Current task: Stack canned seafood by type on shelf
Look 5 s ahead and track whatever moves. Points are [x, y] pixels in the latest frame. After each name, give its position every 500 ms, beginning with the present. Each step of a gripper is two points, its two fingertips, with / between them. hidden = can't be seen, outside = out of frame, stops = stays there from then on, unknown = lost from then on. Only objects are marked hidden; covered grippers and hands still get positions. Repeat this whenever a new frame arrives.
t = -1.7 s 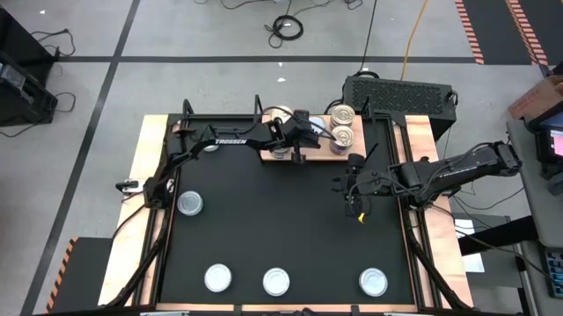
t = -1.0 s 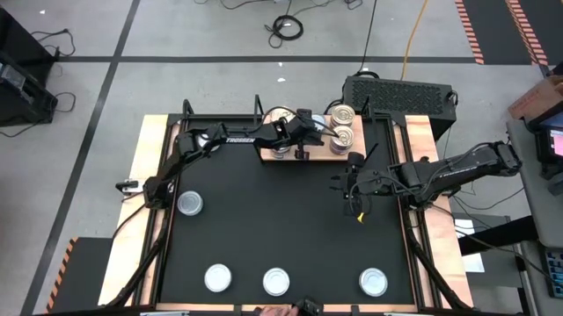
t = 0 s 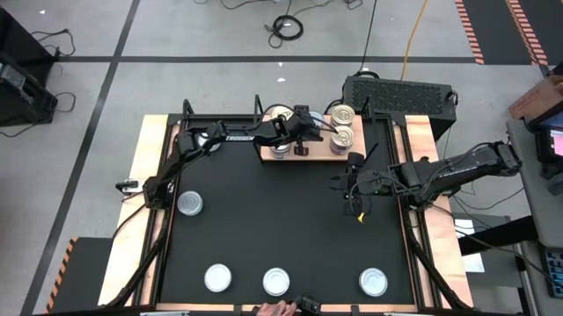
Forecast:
light blue seafood can: [276, 282] [276, 282] [276, 282] [276, 282] [276, 282] [276, 282] [276, 282] [276, 281] [272, 274] [270, 250] [281, 206]
left gripper: [315, 114]/[318, 134] [314, 119]/[317, 140] [279, 143]/[280, 155] [249, 175]/[249, 178] [246, 189]/[246, 191] stops
right gripper: [330, 178]/[330, 188] [331, 178]/[330, 188] [329, 181]/[328, 191] [316, 200]/[318, 215] [299, 231]/[305, 256] [284, 263]/[296, 283] [274, 270]/[285, 292] [271, 269]/[283, 291] [269, 262]/[279, 284] [269, 239]/[276, 261] [281, 195]/[285, 217]

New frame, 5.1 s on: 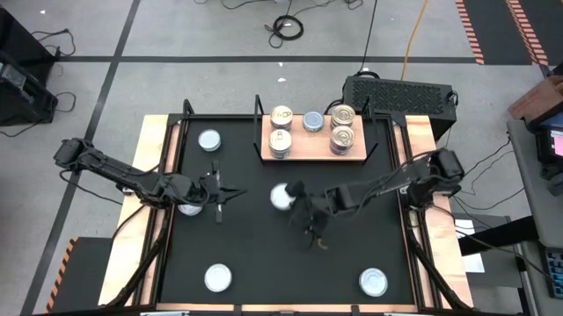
light blue seafood can: [283, 197] [299, 170] [306, 153] [305, 151] [304, 150] [309, 146] stops
left gripper: [247, 190]/[247, 191] [248, 184]/[248, 186] [248, 184]/[248, 186] [248, 184]/[248, 185] [248, 182]/[248, 183] [248, 182]/[248, 183] [248, 182]/[248, 183] [248, 182]/[248, 183] [236, 183]/[235, 188] [215, 189]/[210, 200] [202, 194]/[190, 211]
right gripper: [283, 186]/[287, 208] [299, 161]/[301, 182] [307, 143]/[308, 163] [306, 142]/[307, 162] [304, 140]/[305, 161] [308, 137]/[310, 156] [309, 135]/[311, 155] [308, 138]/[308, 160] [308, 159]/[310, 183] [310, 184]/[314, 207] [308, 192]/[314, 214]

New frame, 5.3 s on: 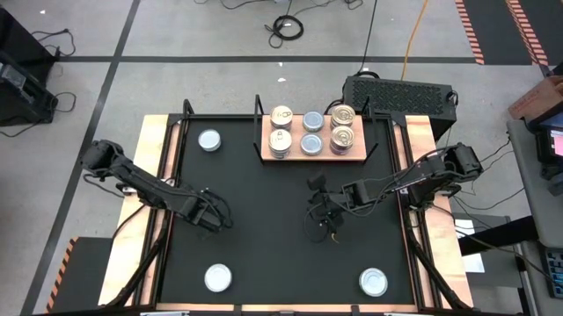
light blue seafood can: hidden hidden [190, 204] [203, 202] [231, 195] [266, 183] [299, 167] [314, 138] [314, 124] [314, 117] [314, 116]
left gripper: [201, 193]/[186, 212] [200, 194]/[184, 212] [199, 195]/[184, 212] [213, 195]/[196, 210] [238, 189]/[224, 204] [270, 175]/[264, 194] [299, 158]/[301, 178] [316, 129]/[319, 148] [315, 116]/[320, 135] [315, 109]/[320, 127] [315, 108]/[320, 126]
right gripper: [308, 194]/[314, 215] [308, 194]/[314, 215] [308, 194]/[314, 215] [312, 191]/[317, 212] [320, 185]/[324, 207] [335, 183]/[336, 202] [346, 182]/[346, 197] [346, 181]/[346, 193] [344, 181]/[345, 192] [343, 179]/[344, 190] [342, 177]/[343, 188]

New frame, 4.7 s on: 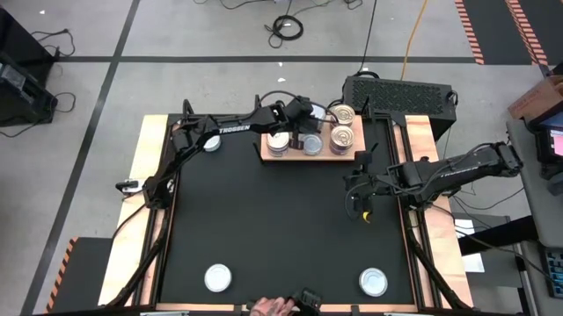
left gripper: [315, 108]/[320, 126] [315, 108]/[320, 126] [315, 108]/[319, 126] [314, 108]/[319, 128] [314, 107]/[319, 130] [311, 105]/[316, 129] [284, 115]/[287, 133] [263, 132]/[264, 143] [254, 148]/[254, 153] [252, 151]/[252, 154] [252, 152]/[252, 156]
right gripper: [343, 177]/[344, 188] [341, 177]/[342, 188] [341, 177]/[342, 188] [341, 177]/[342, 188] [341, 177]/[342, 188] [338, 177]/[339, 187] [316, 167]/[318, 174] [301, 152]/[302, 159] [296, 139]/[296, 145] stops

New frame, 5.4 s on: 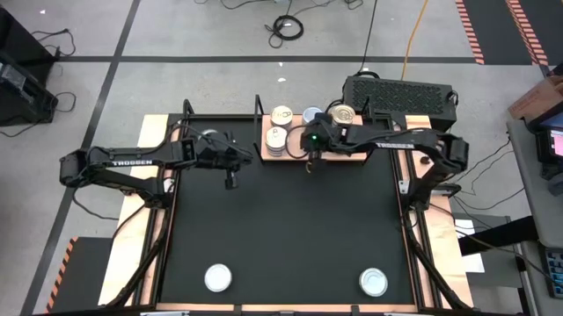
silver-topped seafood can: [218, 277] [218, 277] [218, 277] [218, 277] [218, 277] [222, 276] [230, 272] [238, 269] [275, 237] [279, 203] [280, 196]
left gripper: [252, 156]/[252, 160] [245, 204]/[241, 214] [235, 252]/[217, 261] [232, 265]/[210, 273] [231, 269]/[208, 277] [234, 269]/[210, 278] [241, 265]/[219, 274] [249, 261]/[227, 270] [281, 226]/[264, 242] [282, 192]/[270, 211] [282, 185]/[273, 206]
right gripper: [300, 138]/[300, 143] [308, 169]/[309, 176] [306, 199]/[308, 204] [306, 206]/[308, 210] [307, 207]/[308, 210] [307, 207]/[308, 211] [309, 207]/[309, 210] stops

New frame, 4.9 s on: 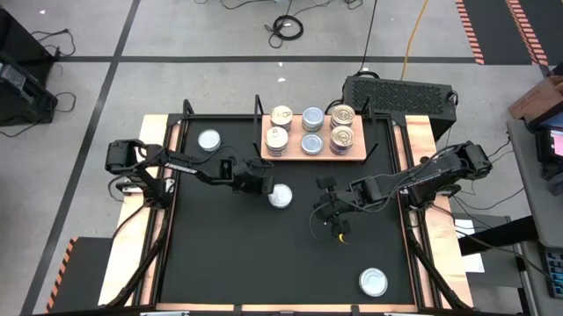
silver-topped seafood can: [280, 196] [281, 196] [281, 196] [281, 196] [281, 196] [281, 196] [281, 196] [281, 196] [281, 196] [280, 194] [295, 186]
left gripper: [281, 185]/[274, 206] [282, 183]/[269, 206] [275, 188]/[267, 210] [277, 192]/[272, 214] [279, 192]/[276, 214] [280, 191]/[278, 212] [280, 189]/[281, 210] [281, 189]/[281, 209] [279, 187]/[282, 209] [278, 185]/[282, 206] [294, 177]/[297, 198]
right gripper: [312, 205]/[313, 209] [312, 205]/[313, 209] [313, 205]/[314, 208] [317, 206]/[317, 209] [320, 206]/[321, 209] [322, 205]/[323, 208] [324, 204]/[325, 207] stops

